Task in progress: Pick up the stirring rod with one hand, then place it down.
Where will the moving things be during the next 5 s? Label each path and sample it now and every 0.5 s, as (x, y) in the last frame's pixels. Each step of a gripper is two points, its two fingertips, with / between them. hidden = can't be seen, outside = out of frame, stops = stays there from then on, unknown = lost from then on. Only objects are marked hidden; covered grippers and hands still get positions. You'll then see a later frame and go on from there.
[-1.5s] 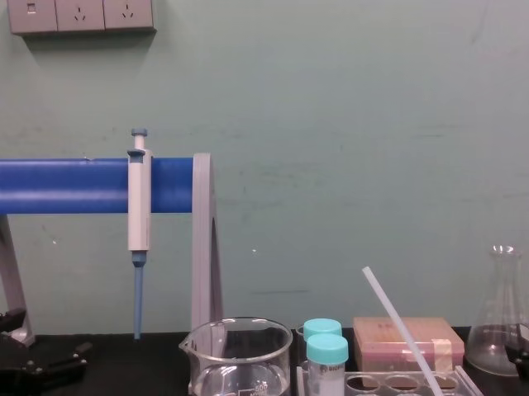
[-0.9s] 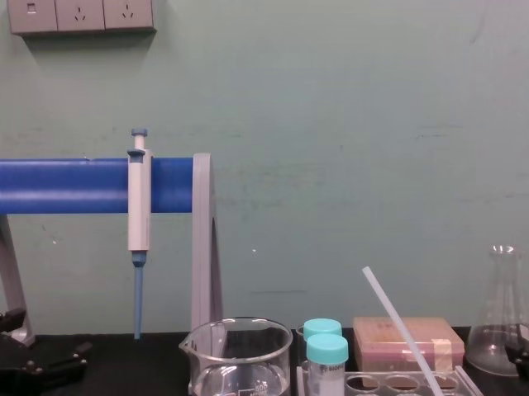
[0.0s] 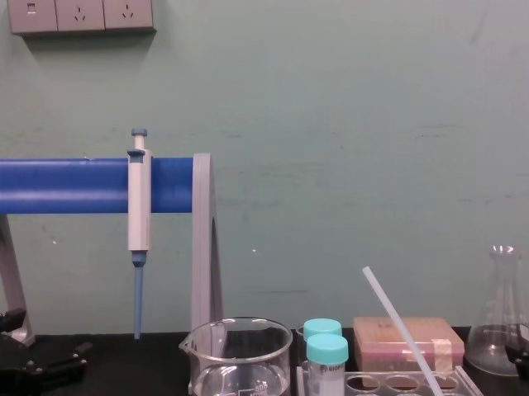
right black gripper: (509, 351)/(527, 315) (499, 329)/(527, 291) (488, 307)/(527, 268) (449, 289)/(508, 245) (389, 281)/(439, 243) (369, 292)/(413, 269) (366, 304)/(408, 284) (363, 315)/(403, 298) (364, 316)/(398, 302) (374, 312)/(390, 304) (383, 310)/(390, 307)

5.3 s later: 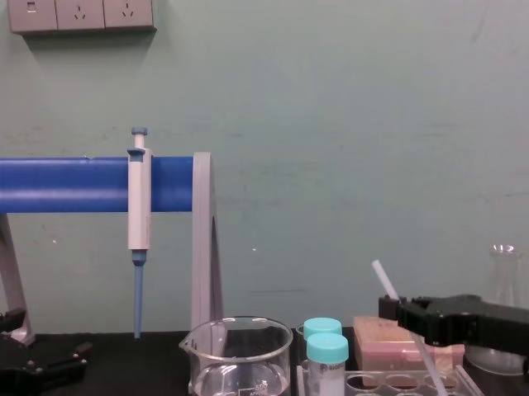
white plastic stirring rod: (422, 351) (432, 291) (460, 206) (486, 236) (492, 243) stops
right black gripper: (384, 307)/(391, 304) (399, 231)/(407, 228) (435, 148)/(444, 144) (460, 180)/(471, 175) (465, 186)/(476, 181) stops

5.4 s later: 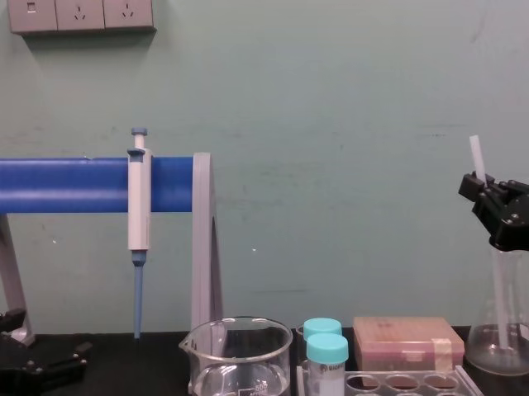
white plastic stirring rod: (492, 243) (468, 243) (447, 255) (435, 272) (431, 291) (430, 311) (430, 331) (426, 340) (422, 347) (418, 354) (417, 355)
right black gripper: (465, 186)/(475, 181) (441, 186)/(452, 181) (420, 195)/(431, 190) (407, 209)/(417, 205) (402, 230)/(411, 225) (399, 252)/(409, 248) (397, 275)/(406, 271) (390, 280)/(409, 270) (383, 283)/(413, 266) (375, 285)/(416, 262) (409, 254)/(460, 230)

